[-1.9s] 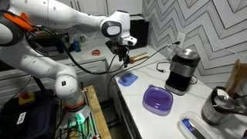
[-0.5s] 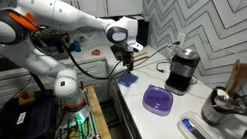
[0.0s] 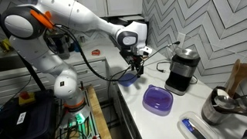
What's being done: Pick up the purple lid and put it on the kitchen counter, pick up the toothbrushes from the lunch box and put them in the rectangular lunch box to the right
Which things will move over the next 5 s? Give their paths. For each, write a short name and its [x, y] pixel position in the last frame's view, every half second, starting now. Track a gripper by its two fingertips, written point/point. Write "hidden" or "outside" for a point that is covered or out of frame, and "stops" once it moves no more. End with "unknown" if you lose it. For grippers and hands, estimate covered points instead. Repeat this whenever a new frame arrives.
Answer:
gripper: [139, 78]/[133, 71] [147, 78]/[140, 75] [149, 79]/[142, 77] [151, 78]/[144, 76] [150, 82]/[143, 80] [153, 86]/[145, 83] [155, 87]/[148, 84] [155, 89]/[150, 86] [155, 89]/[151, 87] [154, 89]/[152, 88] [154, 88]/[153, 87]

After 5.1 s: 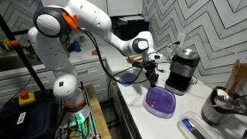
purple lid: [161, 99] [153, 92] [150, 79] [147, 66] [149, 73] [152, 79] [152, 81] stops
clear square lunch box: [158, 104] [154, 101] stops
gripper: [154, 87]/[153, 87] [150, 78]/[150, 78] [148, 68]/[147, 69] [143, 54]/[142, 54] [143, 60]/[142, 60] [144, 63]/[140, 64] [144, 64]/[136, 65] [143, 69]/[135, 69] [148, 86]/[142, 82] [147, 95]/[144, 87] [149, 99]/[148, 89]

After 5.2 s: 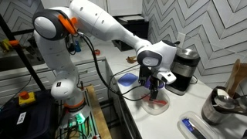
orange-red toothbrushes: [154, 100] [154, 100] [155, 101] [156, 100] [157, 96] [160, 94] [172, 102] [186, 114] [193, 119] [201, 122] [203, 130]
gripper: [151, 101]/[150, 90] [153, 105]/[152, 95] [152, 104]/[152, 100] [154, 102]/[154, 100] [156, 98]/[156, 96] [157, 95]/[157, 93] [167, 103]/[168, 102] [184, 117]/[186, 115] [189, 120]/[191, 117] [197, 122]/[199, 120] [200, 131]/[202, 129]

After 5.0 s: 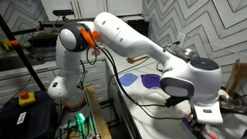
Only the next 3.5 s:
gripper: [200, 131]/[202, 129] [200, 131]/[202, 129] [199, 130]/[200, 128] [197, 131]/[201, 126] [201, 130]/[209, 117] [196, 124]/[204, 110] [179, 120]/[191, 106] [164, 117]/[178, 103]

